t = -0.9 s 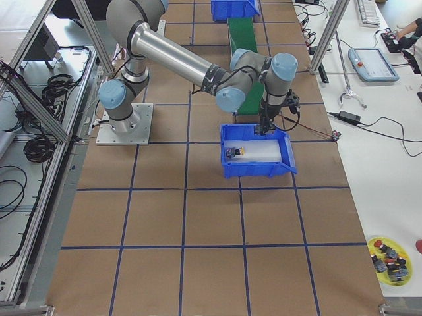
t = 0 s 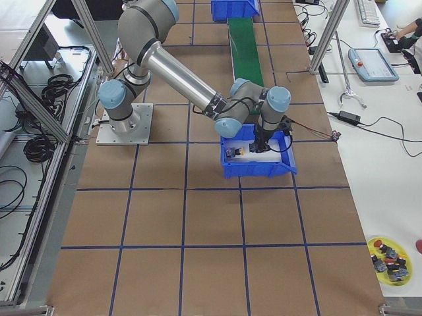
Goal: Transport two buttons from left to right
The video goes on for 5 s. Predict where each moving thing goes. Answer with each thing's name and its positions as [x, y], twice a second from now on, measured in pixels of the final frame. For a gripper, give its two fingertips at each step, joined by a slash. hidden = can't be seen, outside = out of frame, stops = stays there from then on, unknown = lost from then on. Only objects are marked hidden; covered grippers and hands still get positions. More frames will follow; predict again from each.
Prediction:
robot's right gripper: [256, 144]/[259, 152] [256, 149]/[258, 156] [258, 144]/[262, 157] [261, 135]/[267, 152] [264, 109]/[264, 126] [258, 69]/[257, 84] [243, 51]/[241, 65] [233, 46]/[231, 59] stops

